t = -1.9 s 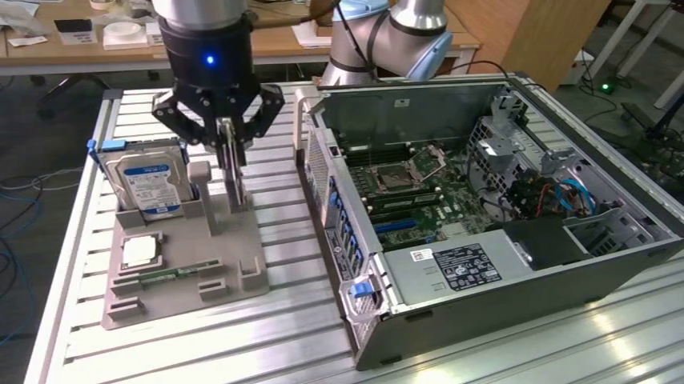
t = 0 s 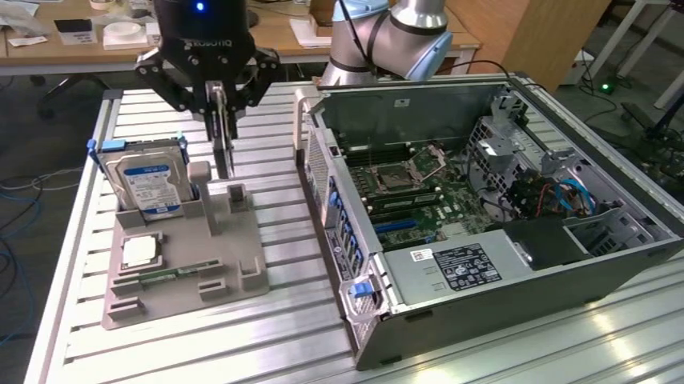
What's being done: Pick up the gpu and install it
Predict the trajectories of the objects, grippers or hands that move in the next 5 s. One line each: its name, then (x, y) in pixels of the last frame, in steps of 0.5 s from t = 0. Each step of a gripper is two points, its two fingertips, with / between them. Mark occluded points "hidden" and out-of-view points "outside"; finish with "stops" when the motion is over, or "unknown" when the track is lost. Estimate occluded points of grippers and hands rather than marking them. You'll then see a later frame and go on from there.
graphics card: (221, 131) (220, 122) (219, 113) (223, 110) (230, 109) (238, 109) (245, 108) (252, 108) (260, 107) (267, 106) (275, 106)
gripper: (231, 133)/(214, 134) (229, 119)/(211, 120) (229, 117)/(211, 118) (233, 116)/(216, 117) (240, 116)/(222, 117) (247, 115)/(230, 116) (253, 115)/(236, 116) (260, 114)/(244, 115) (268, 114)/(251, 115) (275, 113)/(258, 114) (282, 112)/(265, 113)

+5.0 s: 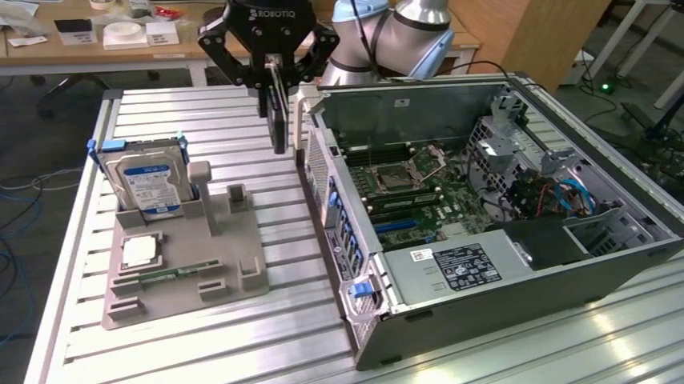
graphics card: (275, 106) (282, 105) (290, 105) (297, 104) (304, 103) (311, 103) (320, 102) (328, 102) (336, 101) (344, 101) (351, 100)
gripper: (282, 112)/(265, 113) (288, 112)/(272, 113) (294, 111)/(278, 112) (301, 111)/(285, 112) (307, 110)/(291, 111) (313, 110)/(298, 111) (321, 109)/(306, 110) (329, 109)/(314, 110) (336, 108)/(321, 109) (342, 108)/(327, 109) (350, 107)/(335, 108)

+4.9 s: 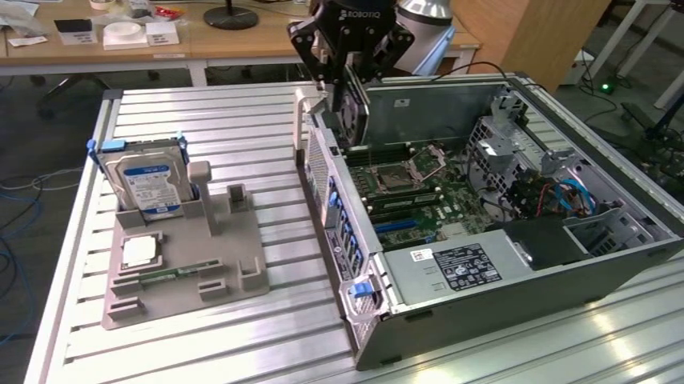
graphics card: (349, 100) (355, 100) (360, 99) (366, 99) (372, 99) (380, 98) (388, 98) (395, 97) (406, 96) (421, 95) (429, 94)
gripper: (348, 107)/(334, 108) (354, 107)/(340, 108) (360, 106)/(345, 107) (365, 106)/(351, 107) (372, 105)/(358, 106) (379, 105)/(365, 106) (386, 104)/(372, 105) (393, 104)/(380, 105) (400, 103)/(386, 104) (416, 102)/(404, 103) (425, 101)/(412, 102)

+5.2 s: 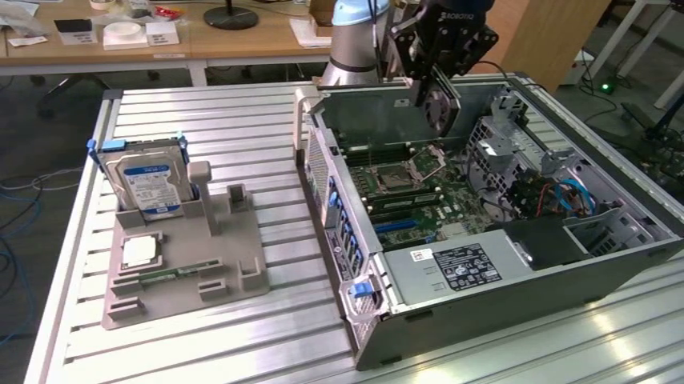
graphics card: (432, 94) (439, 93) (445, 92) (452, 92) stops
gripper: (427, 101)/(415, 102) (434, 101)/(422, 101) (441, 100)/(428, 101) (448, 100)/(435, 100) stops

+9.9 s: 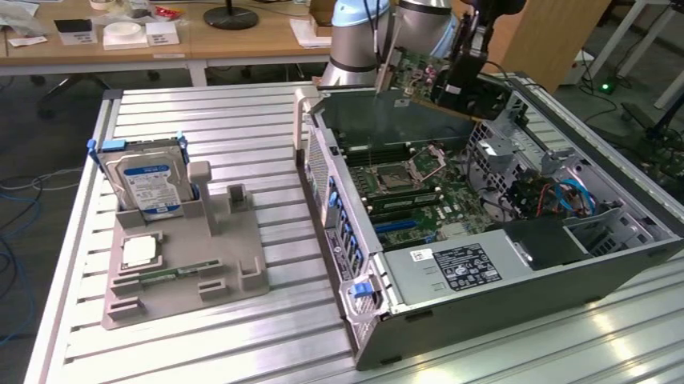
graphics card: (445, 86) (445, 86) (445, 86) (445, 87) (445, 87) (446, 89) (447, 90) (448, 92) (449, 94) (450, 97) (450, 102)
gripper: (445, 98)/(444, 106) (444, 99)/(445, 106) (444, 99)/(445, 106) (443, 99)/(446, 107) (445, 100)/(449, 107) (452, 101)/(456, 109) (452, 102)/(456, 110) (450, 105)/(455, 113) (450, 106)/(455, 114) (450, 111)/(456, 119) (449, 116)/(454, 124)

